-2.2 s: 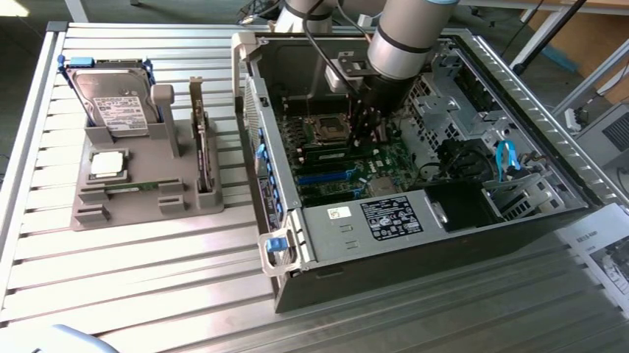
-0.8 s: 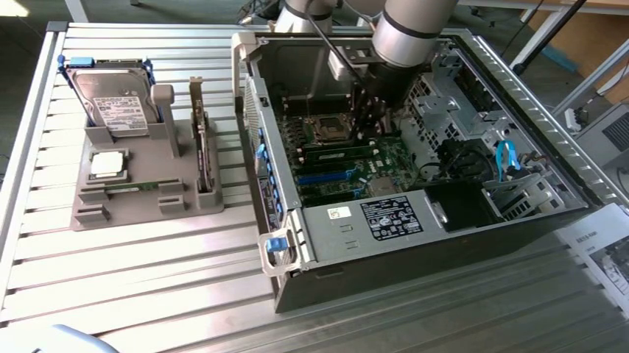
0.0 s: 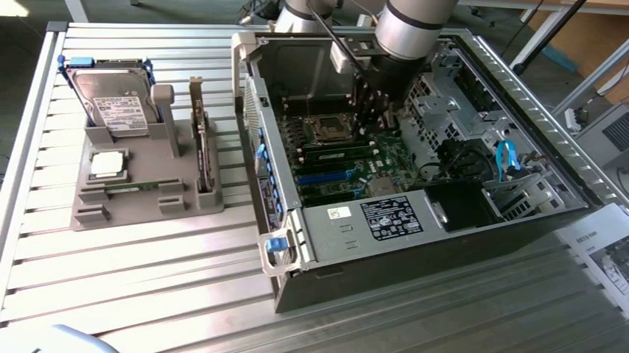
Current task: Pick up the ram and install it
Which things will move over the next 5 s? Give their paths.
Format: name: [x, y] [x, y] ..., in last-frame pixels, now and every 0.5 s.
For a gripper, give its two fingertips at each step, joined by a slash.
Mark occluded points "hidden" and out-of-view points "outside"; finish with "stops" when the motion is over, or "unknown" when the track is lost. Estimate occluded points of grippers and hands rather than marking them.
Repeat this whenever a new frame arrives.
gripper: [357, 136]/[359, 140] [358, 134]/[359, 138] [358, 132]/[360, 136] [359, 130]/[361, 134] [361, 126]/[363, 130] [363, 121]/[365, 125] [364, 118]/[366, 122] [365, 116]/[367, 120] stops

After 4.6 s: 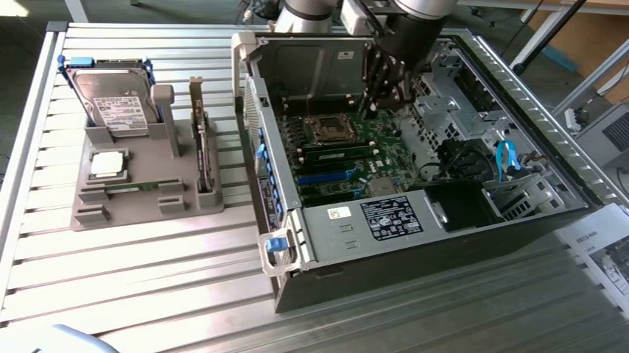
gripper: [366, 113]/[368, 117] [367, 112]/[369, 116] [368, 110]/[370, 114] [369, 107]/[371, 111] [370, 105]/[372, 109] [371, 103]/[373, 107] [372, 100]/[375, 104] stops

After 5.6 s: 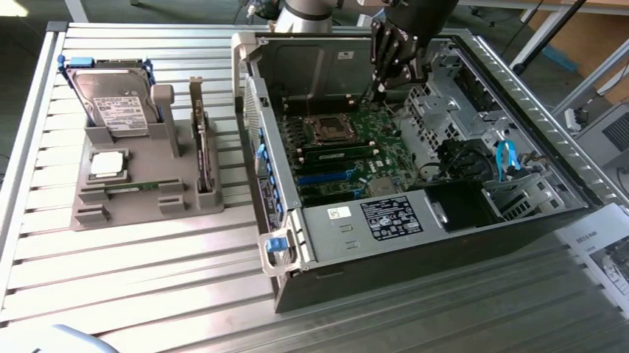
gripper: [375, 98]/[375, 98] [375, 98]/[375, 98] [379, 98]/[379, 98] [385, 97]/[385, 97] [390, 97]/[390, 97] [394, 97]/[394, 97] [394, 97]/[394, 97] [394, 97]/[394, 98] [393, 99]/[393, 99] stops

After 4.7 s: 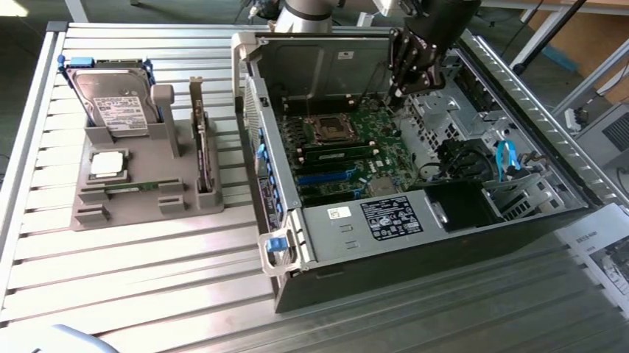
gripper: [392, 102]/[392, 102] [391, 104]/[391, 104] [390, 106]/[390, 106] [389, 108]/[389, 108] [388, 110]/[388, 110] [387, 112]/[387, 112] [386, 114]/[386, 114] [385, 116]/[385, 116] [384, 118]/[384, 118] stops

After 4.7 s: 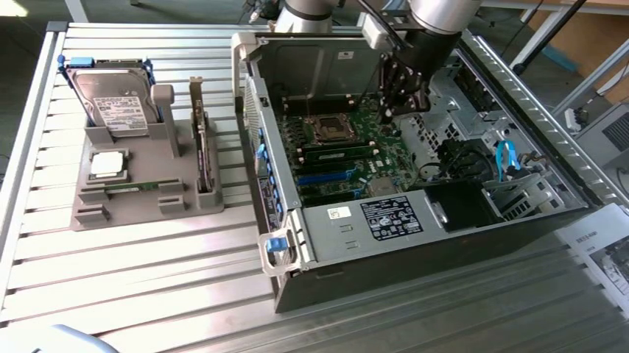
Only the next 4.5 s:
gripper: [383, 121]/[383, 121] [382, 123]/[382, 123] [381, 125]/[381, 125] [381, 126]/[381, 127] [380, 128]/[380, 128] [379, 129]/[379, 129] [378, 131]/[379, 131] [378, 132]/[378, 133] stops

